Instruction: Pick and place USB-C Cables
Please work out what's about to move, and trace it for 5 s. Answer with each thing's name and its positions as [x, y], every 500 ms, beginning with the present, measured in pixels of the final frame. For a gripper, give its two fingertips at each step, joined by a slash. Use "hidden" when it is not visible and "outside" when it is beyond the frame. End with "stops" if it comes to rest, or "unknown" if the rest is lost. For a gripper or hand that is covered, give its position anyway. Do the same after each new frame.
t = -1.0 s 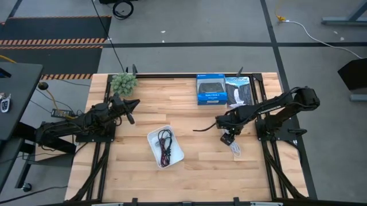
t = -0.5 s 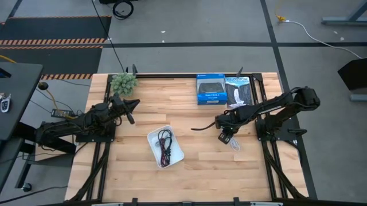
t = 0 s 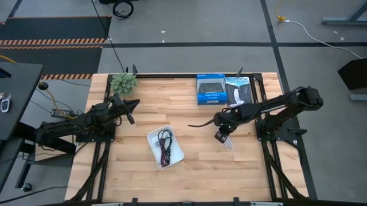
white coiled USB cable: [225, 137] [194, 133] [186, 136] [177, 138] [170, 140] [168, 142] [166, 144] [169, 146] stops
robot's right gripper: [221, 133]/[221, 133] [196, 133]/[196, 133] [188, 125]/[188, 125] [184, 132]/[184, 132] [168, 143]/[168, 143] [167, 143]/[167, 143] [168, 141]/[168, 141] [170, 148]/[170, 146] [172, 147]/[172, 142] [182, 137]/[182, 132] [199, 122]/[200, 116]

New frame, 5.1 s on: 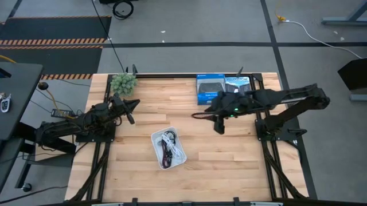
robot's right gripper: [203, 119]/[204, 113] [222, 114]/[223, 108] [236, 108]/[236, 105] [240, 107]/[239, 105] [231, 112]/[230, 111] [229, 113]/[229, 111] stops

